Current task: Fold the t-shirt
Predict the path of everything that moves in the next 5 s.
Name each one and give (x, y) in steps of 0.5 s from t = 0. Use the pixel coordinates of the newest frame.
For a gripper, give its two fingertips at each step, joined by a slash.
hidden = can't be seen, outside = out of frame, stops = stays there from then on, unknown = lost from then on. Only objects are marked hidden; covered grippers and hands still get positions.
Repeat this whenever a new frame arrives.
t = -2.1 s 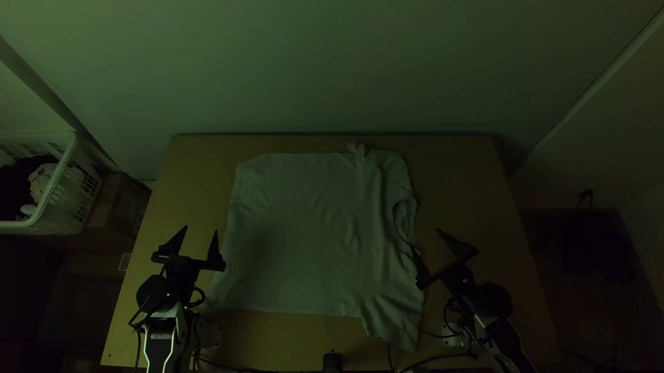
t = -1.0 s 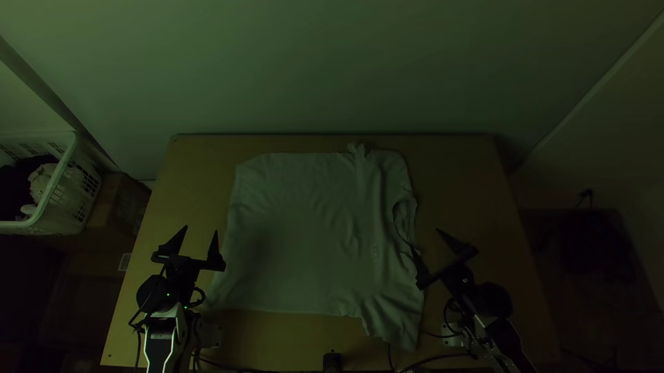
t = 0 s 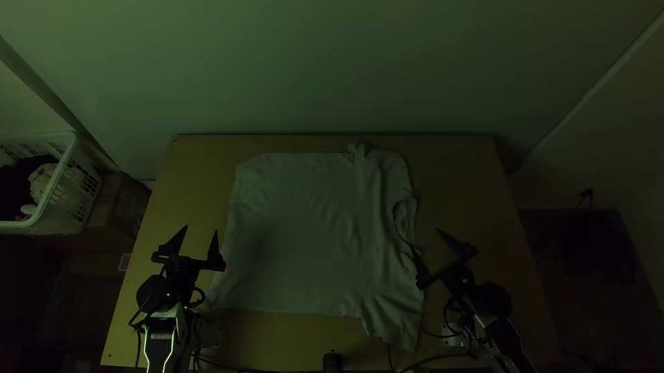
robot's left gripper: (188, 226)/(221, 232) (188, 226)/(221, 231) (189, 227)/(220, 230) (191, 229)/(221, 230) (190, 229)/(221, 231) (186, 226)/(219, 231) (184, 203)/(218, 211) (206, 174)/(236, 184) (214, 148)/(241, 156) (222, 146)/(245, 156) (230, 156)/(251, 165)
robot's right gripper: (408, 246)/(437, 228) (408, 246)/(437, 228) (408, 246)/(436, 228) (408, 246)/(436, 228) (410, 244)/(439, 227) (418, 238)/(449, 223) (413, 218)/(444, 202) (419, 183)/(452, 170) (402, 157)/(430, 148) (379, 151)/(403, 143) (378, 160)/(401, 154)

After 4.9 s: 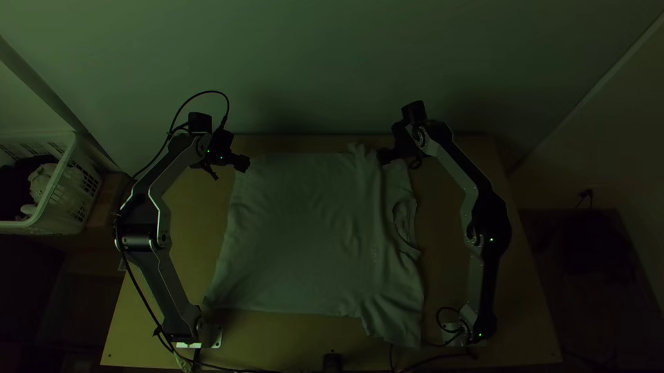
light grey t-shirt: (321, 239) (321, 239) (321, 239) (321, 239) (321, 239) (321, 239) (321, 239) (321, 244) (321, 252) (321, 257) (321, 259)
robot's left gripper: (229, 156)/(251, 165) (233, 161)/(254, 170) (235, 161)/(255, 170) (236, 161)/(256, 169) (235, 162)/(255, 170) (234, 161)/(254, 168) (227, 150)/(249, 156) (219, 159)/(241, 165) (216, 179)/(239, 186) (217, 203)/(239, 211) (218, 209)/(239, 219)
robot's right gripper: (378, 159)/(401, 151) (382, 161)/(404, 156) (380, 163)/(402, 157) (377, 166)/(398, 159) (377, 165)/(398, 158) (376, 163)/(397, 156) (380, 148)/(404, 141) (383, 168)/(407, 160) (389, 198)/(412, 188) (391, 235)/(413, 225) (388, 248)/(409, 238)

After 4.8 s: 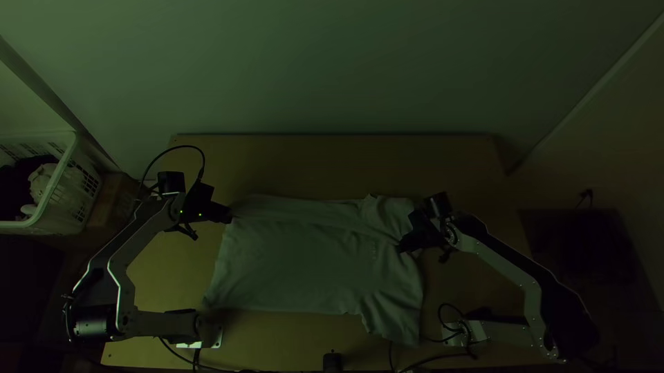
light grey t-shirt: (321, 259) (321, 260) (321, 260) (321, 260) (321, 260) (321, 260) (321, 260) (321, 259) (322, 257) (323, 254) (323, 243)
robot's left gripper: (217, 205)/(239, 214) (216, 214)/(238, 224) (215, 214)/(236, 228) (224, 228)/(237, 252) (237, 252)/(241, 281) (238, 271)/(238, 302) (236, 277)/(235, 308) (239, 276)/(239, 307) (241, 271)/(242, 302) (238, 258)/(242, 288) (236, 234)/(244, 262)
robot's right gripper: (389, 247)/(411, 236) (388, 247)/(409, 237) (390, 259)/(411, 245) (395, 287)/(412, 266) (406, 308)/(416, 282) (404, 313)/(411, 286) (402, 308)/(410, 281) (401, 304)/(410, 277) (395, 299)/(403, 272) (397, 288)/(408, 265) (393, 260)/(406, 239)

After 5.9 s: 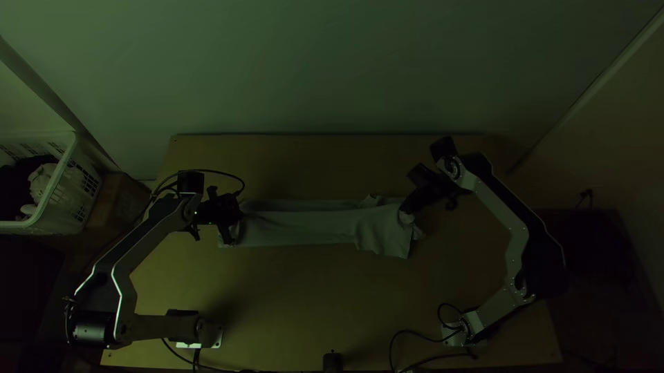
light grey t-shirt: (324, 224) (324, 223) (324, 223) (324, 223) (324, 223) (324, 223) (324, 223) (324, 223) (326, 222) (331, 222) (338, 222)
robot's left gripper: (238, 203)/(247, 229) (243, 195)/(251, 219) (239, 184)/(249, 208) (216, 171)/(235, 191) (215, 204)/(233, 215) (210, 213)/(226, 218) (217, 222)/(231, 225) (228, 223)/(242, 227) (235, 222)/(249, 224) (241, 220)/(256, 221) (267, 211)/(283, 213)
robot's right gripper: (392, 215)/(408, 202) (395, 217)/(410, 207) (396, 211)/(412, 202) (402, 202)/(420, 192) (404, 200)/(422, 191) (404, 199)/(423, 191) (401, 203)/(420, 194) (397, 205)/(417, 195) (396, 207)/(415, 198) (396, 211)/(415, 201) (395, 221)/(414, 211)

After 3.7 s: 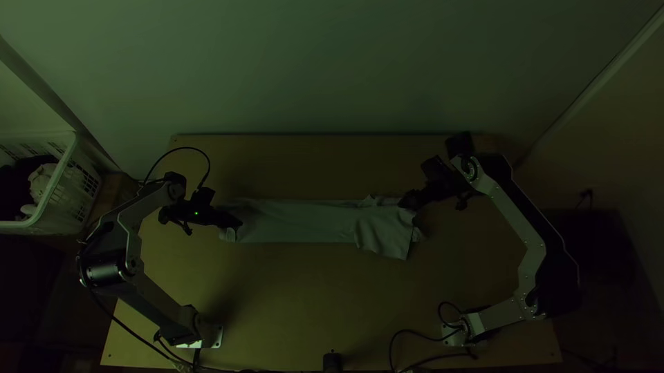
light grey t-shirt: (324, 223) (328, 222) (332, 222) (345, 222) (360, 223) (366, 223) (372, 223) stops
robot's left gripper: (231, 223)/(244, 226) (239, 222)/(253, 224) (251, 217)/(265, 220) (286, 206)/(302, 209) (333, 207)/(350, 210) (370, 208)/(388, 212) (384, 213)/(402, 217) (358, 198)/(378, 204) (306, 195)/(328, 205) (250, 183)/(274, 190) (218, 192)/(244, 198)
robot's right gripper: (396, 206)/(415, 196) (396, 208)/(415, 199) (395, 214)/(414, 204) (396, 222)/(415, 212) (413, 220)/(435, 213) (426, 221)/(448, 216) (429, 218)/(451, 214) (429, 218)/(452, 213) (406, 229)/(426, 219) (366, 230)/(382, 214) (350, 232)/(364, 217)

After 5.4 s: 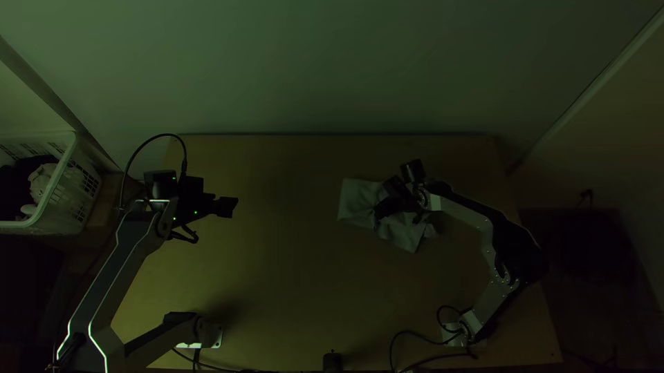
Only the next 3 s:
light grey t-shirt: (389, 212) (449, 192) (458, 187) (466, 183) stops
robot's left gripper: (213, 195)/(239, 200) (210, 201)/(237, 206) (203, 208)/(231, 212) (199, 220)/(227, 224) (192, 227)/(223, 234) stops
robot's right gripper: (366, 215)/(383, 202) (424, 184)/(445, 181) (444, 172)/(466, 170) (454, 170)/(480, 168) (462, 191)/(496, 190) (467, 218)/(503, 220) (448, 226)/(482, 222)

